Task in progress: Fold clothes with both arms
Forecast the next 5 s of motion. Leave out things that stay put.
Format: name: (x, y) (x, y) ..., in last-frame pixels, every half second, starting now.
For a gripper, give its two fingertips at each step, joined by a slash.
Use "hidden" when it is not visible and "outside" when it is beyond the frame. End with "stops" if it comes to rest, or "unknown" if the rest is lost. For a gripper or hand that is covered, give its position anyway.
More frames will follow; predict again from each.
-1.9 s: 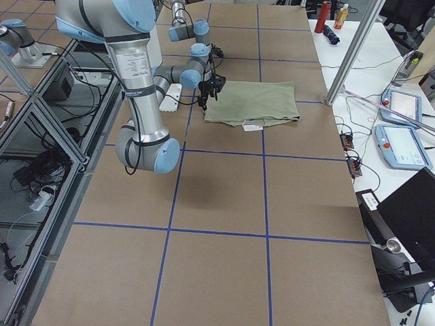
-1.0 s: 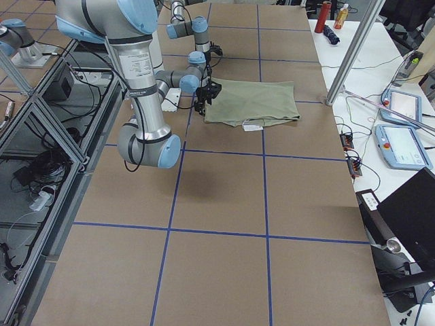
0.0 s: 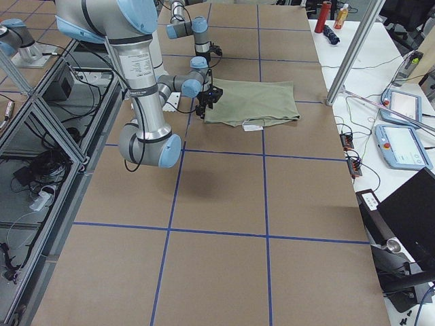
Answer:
olive green shirt: (251, 103) (251, 103) (251, 103) (251, 103) (250, 102) (248, 102) (241, 101) (234, 100) (231, 100) (236, 101) (239, 101)
robot's left gripper: (207, 82)/(208, 82) (207, 82)/(208, 82) (208, 82)/(208, 83) (208, 82)/(208, 83) (208, 82)/(208, 82) (205, 79)/(205, 79) (191, 73)/(191, 73) (188, 68)/(188, 68) (209, 65)/(209, 66) (228, 67)/(229, 67) (243, 70)/(243, 71)
robot's right gripper: (210, 109)/(203, 118) (209, 111)/(202, 121) (208, 111)/(202, 120) (208, 113)/(206, 115) (207, 110)/(207, 111) (205, 105)/(204, 106) (188, 95)/(188, 95) (185, 91)/(185, 92) (206, 91)/(205, 91) (228, 93)/(228, 93) (244, 96)/(243, 97)

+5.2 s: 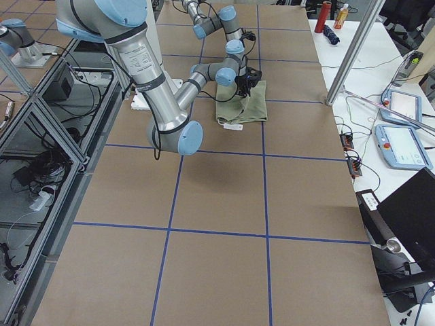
robot's left gripper: (247, 72)/(247, 72) (266, 72)/(269, 73) (275, 60)/(282, 64) (274, 35)/(277, 40) (269, 2)/(266, 10) outside outside/(243, 0) outside stops
robot's right gripper: (248, 97)/(248, 98) (262, 102)/(260, 107) (277, 99)/(271, 111) (296, 124)/(295, 139) (297, 169)/(303, 187) (266, 202)/(272, 226) (244, 211)/(247, 236) (236, 214)/(236, 238) (233, 212)/(232, 237) stops

